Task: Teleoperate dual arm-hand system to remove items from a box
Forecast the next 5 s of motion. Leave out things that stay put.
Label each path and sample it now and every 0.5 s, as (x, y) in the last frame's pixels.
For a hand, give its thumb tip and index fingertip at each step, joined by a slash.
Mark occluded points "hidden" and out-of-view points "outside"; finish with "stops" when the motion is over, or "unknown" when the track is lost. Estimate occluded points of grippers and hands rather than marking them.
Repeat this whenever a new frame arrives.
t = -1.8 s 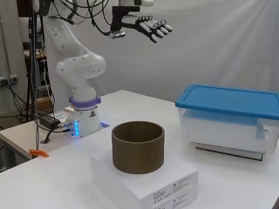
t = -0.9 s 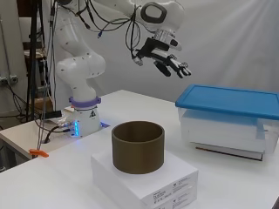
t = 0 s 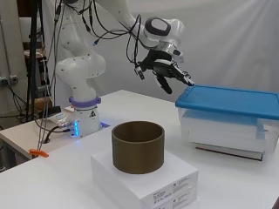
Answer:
blue plastic lid: (234, 101) (234, 101) (233, 100) (233, 100) (232, 98) (243, 92) (261, 97) (264, 98) (270, 98) (267, 98) (256, 98)
five-fingered robot hand: (170, 93)/(191, 81) (178, 99)/(205, 89) (176, 96)/(206, 88) (175, 93)/(207, 88) (177, 95)/(206, 90) (190, 79)/(215, 70) (204, 41)/(218, 28) (197, 68)/(212, 68) (203, 68)/(220, 72) (202, 78)/(220, 81) (191, 97)/(206, 100)

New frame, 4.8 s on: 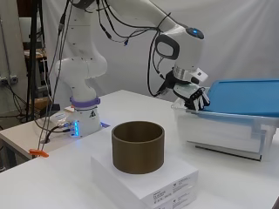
blue plastic lid: (256, 98) (257, 98) (257, 98) (266, 100) hidden hidden hidden hidden hidden hidden hidden
red snack packet: hidden hidden (226, 107) (229, 108) (230, 107) (230, 107) (231, 108) (228, 104) (214, 82) (200, 61) (131, 93)
five-fingered robot hand: (194, 101)/(209, 104) (187, 91)/(201, 95) (181, 81)/(194, 85) (199, 97)/(213, 103) (235, 70)/(258, 74) (235, 82)/(254, 85) (236, 95)/(251, 96) (220, 88)/(242, 98) (206, 72)/(225, 78) (193, 55)/(209, 59) (126, 91)/(140, 94)

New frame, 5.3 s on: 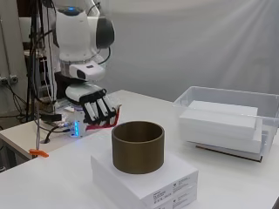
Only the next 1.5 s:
red snack packet: (104, 120) (136, 144) (142, 149) (142, 149)
five-fingered robot hand: (100, 118)/(113, 121) (135, 103)/(162, 104) (155, 75)/(182, 74) (177, 34)/(199, 28)

